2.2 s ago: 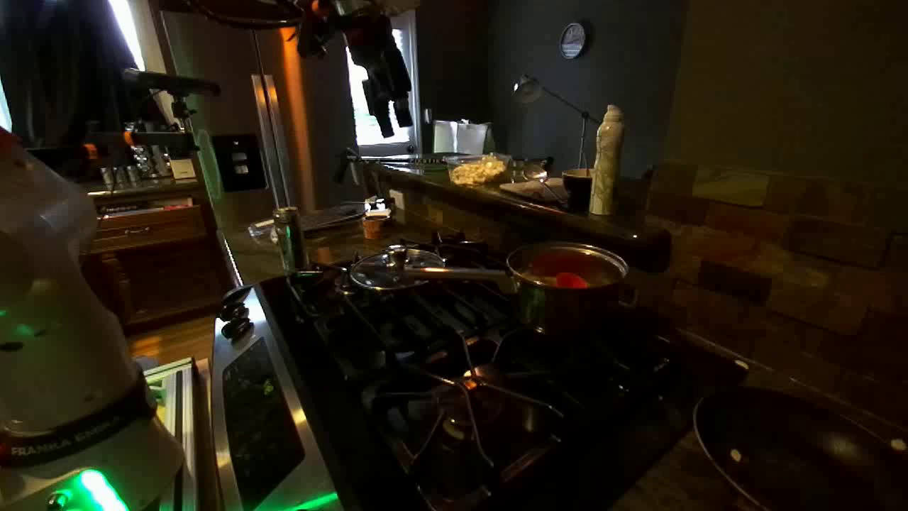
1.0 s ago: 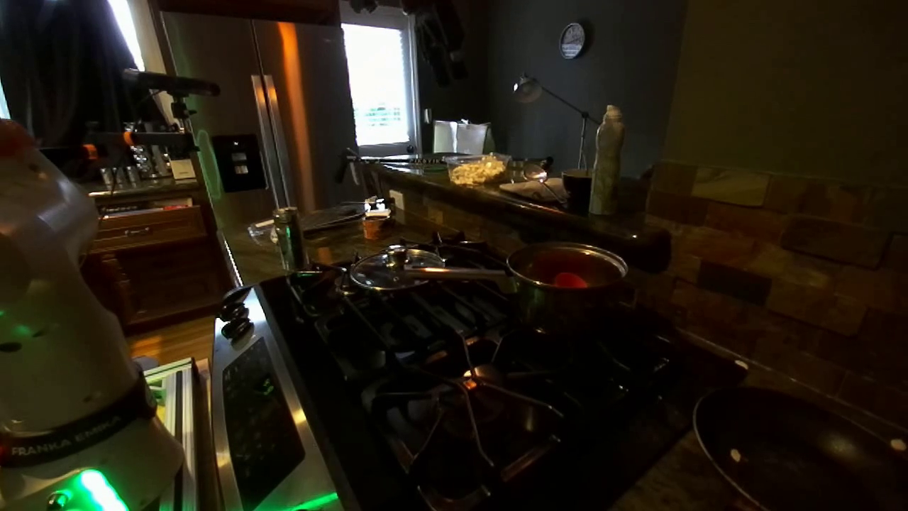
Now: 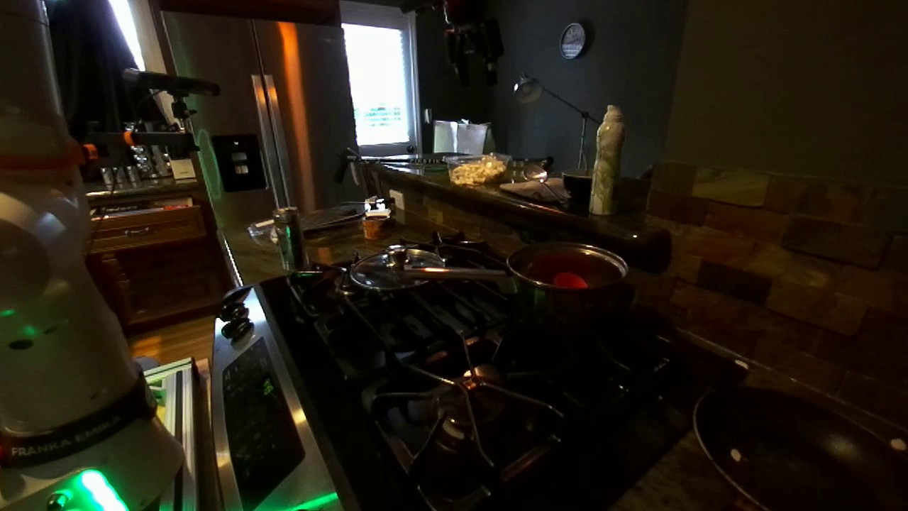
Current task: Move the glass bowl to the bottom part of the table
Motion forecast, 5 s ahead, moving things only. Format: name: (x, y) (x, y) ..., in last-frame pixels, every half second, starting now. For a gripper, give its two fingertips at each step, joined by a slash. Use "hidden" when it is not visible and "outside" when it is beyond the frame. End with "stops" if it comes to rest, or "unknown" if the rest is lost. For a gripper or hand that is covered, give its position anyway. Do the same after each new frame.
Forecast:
clear glass bowl of pasta: (478, 170) (478, 170) (478, 170) (478, 170) (478, 170) (478, 170) (478, 166) (477, 158) (476, 150) (467, 138) (448, 123)
gripper: (494, 84)/(469, 86) (461, 116)/(447, 113) (472, 140)/(464, 132) (485, 137)/(474, 130) (495, 152)/(479, 143) (494, 171)/(479, 163) (489, 173)/(482, 169) (484, 171)/(483, 171) (481, 150)/(481, 150) (476, 143)/(476, 142) (449, 120)/(449, 119)

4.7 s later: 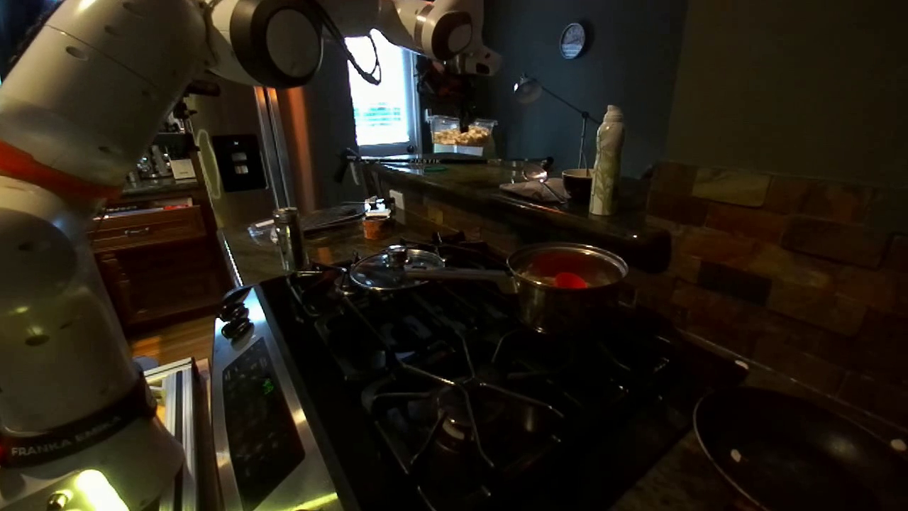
clear glass bowl of pasta: (463, 132) (439, 121) (428, 136) (411, 155) (400, 164) (387, 177) (378, 196) (375, 214) (380, 224) stops
gripper: (466, 132)/(465, 131) (439, 119)/(438, 118) (429, 135)/(428, 134) (409, 158)/(409, 157) (405, 161)/(405, 160) (387, 177)/(386, 176) (375, 199)/(375, 198) (377, 214)/(377, 213) (382, 226)/(381, 225) stops

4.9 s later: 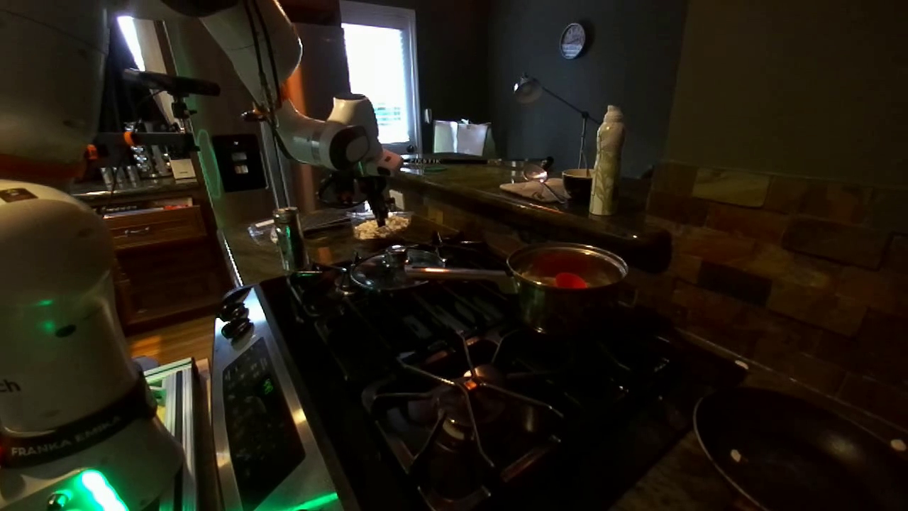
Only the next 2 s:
gripper: (382, 224)/(382, 224) (381, 225)/(380, 224) (390, 232)/(385, 223) (393, 213)/(380, 199) unknown

